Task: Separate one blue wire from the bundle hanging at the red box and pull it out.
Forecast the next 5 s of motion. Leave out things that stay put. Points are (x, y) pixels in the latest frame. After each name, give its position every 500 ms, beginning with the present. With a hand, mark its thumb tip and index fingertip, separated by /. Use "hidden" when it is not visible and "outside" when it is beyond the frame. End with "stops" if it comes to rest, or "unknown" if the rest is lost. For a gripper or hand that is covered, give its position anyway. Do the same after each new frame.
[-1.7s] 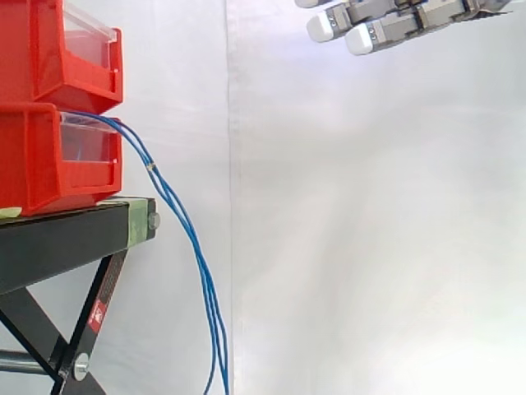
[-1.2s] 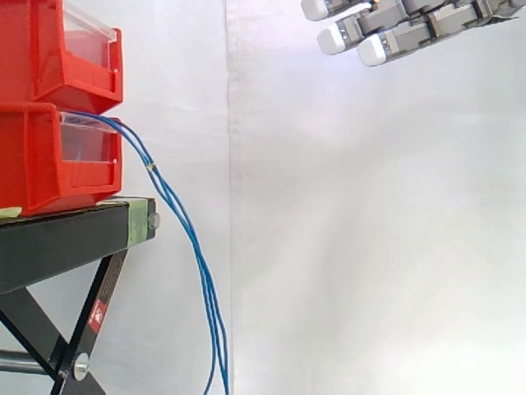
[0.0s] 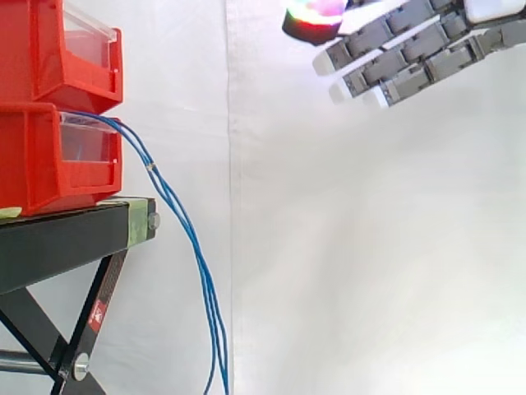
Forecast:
five-fingered robot hand: (374, 0)/(294, 18) (377, 1)/(295, 59) (379, 2)/(295, 100) (355, 39)/(281, 145) (321, 71)/(251, 165) (299, 80)/(230, 165) (284, 90)/(213, 172) (268, 102)/(196, 181) (251, 129)/(179, 206) (224, 164)/(155, 240) (201, 170)/(131, 249)

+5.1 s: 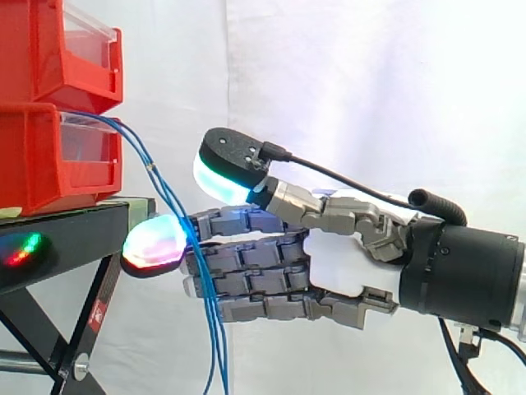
five-fingered robot hand: (200, 170)/(131, 249) (184, 169)/(125, 244) (175, 167)/(120, 237) (169, 154)/(117, 222) (167, 148)/(119, 215) (165, 146)/(122, 210) (165, 133)/(127, 195) (164, 131)/(130, 186) (158, 143)/(130, 190) (154, 150)/(129, 195) (152, 150)/(128, 193)

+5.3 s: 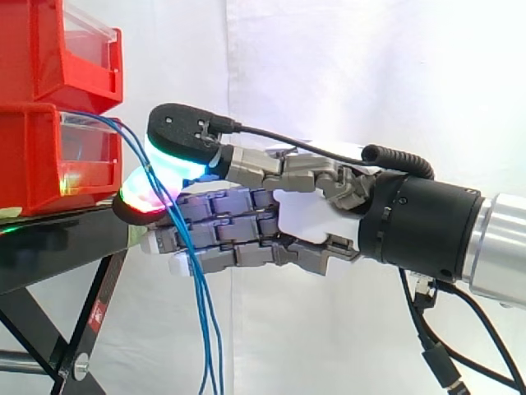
single blue wire: (186, 232) (178, 234) (178, 234) (177, 234) (177, 234) (176, 234) (178, 233) (181, 232) (182, 232) (176, 234) (169, 237)
taped blue wire bundle: (183, 232) (176, 233) (175, 233) (175, 233) (176, 233) (175, 233) (178, 233) (180, 232) (181, 232) (176, 234) (169, 237)
five-fingered robot hand: (150, 150)/(128, 193) (142, 142)/(119, 186) (138, 145)/(116, 188) (138, 152)/(114, 194) (138, 160)/(113, 200) (137, 160)/(113, 198) (139, 160)/(113, 196) (137, 156)/(113, 190) (137, 156)/(114, 191) (138, 167)/(113, 202) (138, 180)/(112, 214)

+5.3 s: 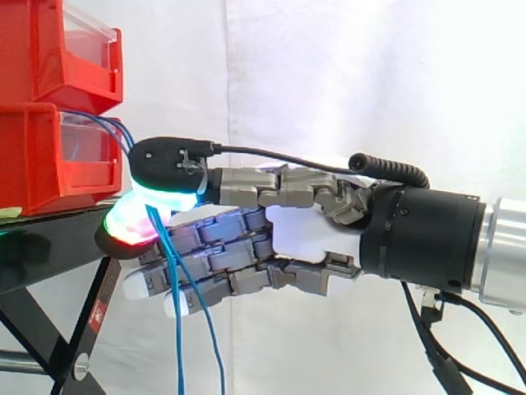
single blue wire: (164, 239) (186, 230) (207, 222) (231, 208) (257, 190) (275, 169) (283, 177) (283, 179) (283, 182) (286, 186) (288, 187)
taped blue wire bundle: (165, 239) (185, 231) (205, 224) (227, 211) (250, 193) (259, 178) (271, 183) (271, 184) (271, 185) (278, 190) (283, 193)
five-fingered robot hand: (138, 188)/(112, 221) (149, 173)/(125, 208) (161, 159)/(138, 195) (173, 134)/(150, 170) (186, 103)/(160, 138) (192, 72)/(164, 105) (195, 85)/(170, 118) (195, 87)/(170, 121) (195, 90)/(171, 123) (197, 97)/(172, 132) (199, 101)/(174, 136)

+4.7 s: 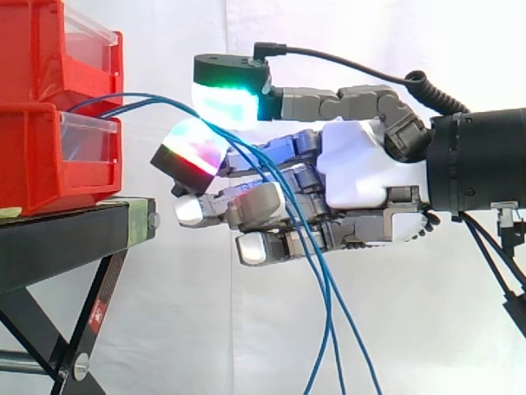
single blue wire: (288, 188) (288, 187) (308, 174) (327, 161) (327, 164) (328, 164) (323, 166) (307, 172) (292, 179) (271, 191) (230, 230)
taped blue wire bundle: (284, 193) (283, 193) (315, 182) (346, 171) (363, 176) (364, 179) (361, 177) (360, 179) (360, 180) (363, 184) (378, 193)
five-fingered robot hand: (198, 101)/(173, 137) (199, 101)/(174, 136) (206, 96)/(184, 131) (214, 90)/(194, 127) (230, 105)/(219, 139) (233, 112)/(223, 142) (233, 114)/(223, 142) (230, 119)/(219, 143) (227, 124)/(215, 143) (229, 136)/(216, 151) (246, 179)/(238, 189)

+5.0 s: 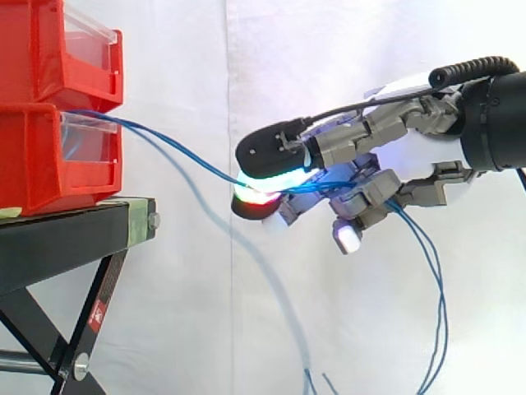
single blue wire: (230, 230) (136, 239) (142, 236) (136, 239) stops
taped blue wire bundle: (378, 193) (386, 194) (367, 190) (347, 178) (347, 179) (349, 182) (347, 181) (347, 181) (347, 181) (348, 182) (339, 181)
five-fingered robot hand: (246, 179)/(238, 189) (252, 185)/(247, 193) (233, 156)/(224, 170) (224, 119)/(211, 146) (226, 109)/(214, 147) (228, 110)/(216, 150) (229, 119)/(216, 151) (229, 130)/(216, 151) (229, 128)/(217, 153) (228, 127)/(218, 154) (229, 132)/(219, 155)

